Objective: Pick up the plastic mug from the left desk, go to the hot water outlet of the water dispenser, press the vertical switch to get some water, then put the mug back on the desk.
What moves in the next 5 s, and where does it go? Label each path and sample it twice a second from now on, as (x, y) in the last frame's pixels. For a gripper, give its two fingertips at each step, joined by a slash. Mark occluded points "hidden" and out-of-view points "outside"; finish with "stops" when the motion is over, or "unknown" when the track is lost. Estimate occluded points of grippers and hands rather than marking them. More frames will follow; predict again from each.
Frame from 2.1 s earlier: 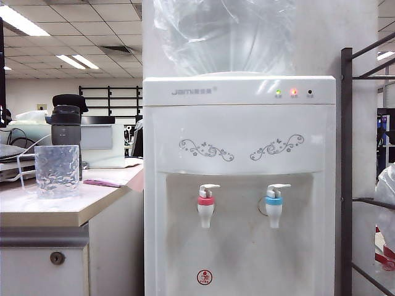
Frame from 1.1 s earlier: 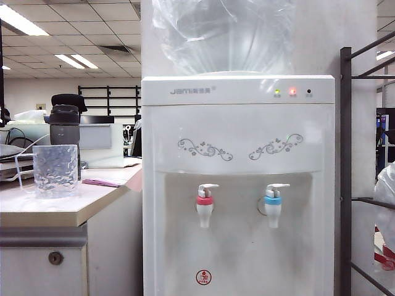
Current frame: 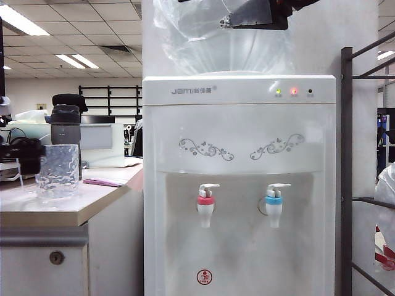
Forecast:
clear plastic mug: (54, 171) (69, 148) (118, 124) (170, 215) (187, 254) (198, 262) (206, 258) (207, 252) stops
robot's left gripper: outside/(31, 165) (29, 110)/(31, 110) (101, 124)/(103, 124) (141, 209)/(142, 209) (149, 253)/(151, 253) (169, 260)/(171, 259) (171, 241)/(173, 240) stops
robot's right gripper: outside/(222, 24) outside/(278, 1) outside (292, 24)/(293, 24) (271, 45)/(271, 46) (263, 49)/(263, 50) (256, 68)/(256, 68) (241, 122)/(242, 123) (220, 148)/(221, 148) (217, 164)/(218, 164) (215, 177)/(216, 177)

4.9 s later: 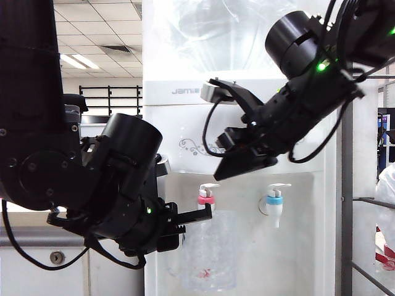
white lever of the red hot water tap: (209, 187) (208, 190) (207, 193) (207, 194) (206, 194) (206, 194) (206, 194) (205, 194) (204, 194) (207, 188) (207, 187)
robot's right gripper: (216, 177)/(217, 177) (215, 180)/(215, 180) (213, 197)/(213, 197) (218, 216)/(218, 216) (214, 198)/(214, 197) (214, 197)/(214, 197) (214, 197)/(214, 197) (214, 198)/(214, 197) (214, 197)/(214, 197) (214, 198)/(215, 198) (233, 148)/(234, 148)

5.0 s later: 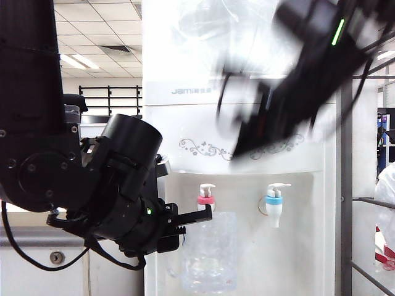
white lever of the red hot water tap: (207, 187) (207, 187) (207, 187) (207, 187) (207, 187) (207, 188) (207, 190) (206, 193) stops
robot's right gripper: (232, 155)/(233, 155) (257, 37)/(258, 37) (233, 79)/(233, 79) (215, 160)/(215, 160) (214, 179)/(215, 179) (211, 171)/(211, 171) (208, 189)/(209, 189) (209, 192)/(210, 192) (211, 195)/(211, 195) stops

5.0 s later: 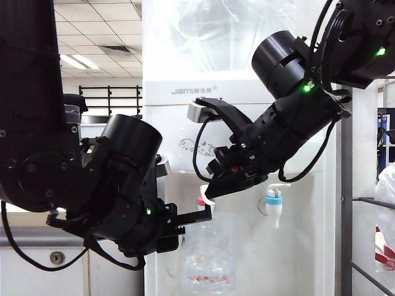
clear plastic mug: (206, 253) (207, 253) (203, 266) (214, 271) (241, 238) (238, 124) (173, 39) (58, 55) (26, 118) (47, 170) (52, 170)
white lever of the red hot water tap: (206, 195) (208, 188) stops
robot's left gripper: (171, 239)/(172, 239) (171, 239)/(173, 239) (170, 242)/(171, 242) (177, 259)/(178, 259) (202, 225)/(203, 225) (197, 126)/(199, 125) (127, 31)/(129, 30) outside/(1, 29) outside (19, 165)/(21, 165) outside/(14, 148)
robot's right gripper: (211, 195)/(211, 195) (215, 169)/(216, 169) (238, 57)/(239, 57) (257, 34)/(258, 34) (269, 8)/(269, 8) outside outside outside (283, 9)/(283, 9) (274, 30)/(274, 30) (297, 1)/(297, 2)

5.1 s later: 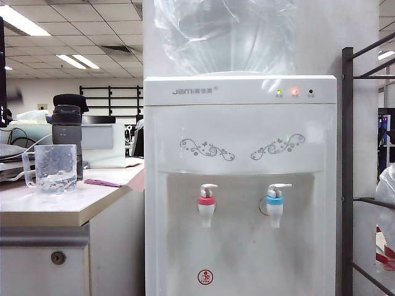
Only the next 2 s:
robot's left gripper: outside/(2, 137) outside outside outside outside
robot's right gripper: outside outside (378, 45)/(379, 45) (394, 117)/(394, 117) outside

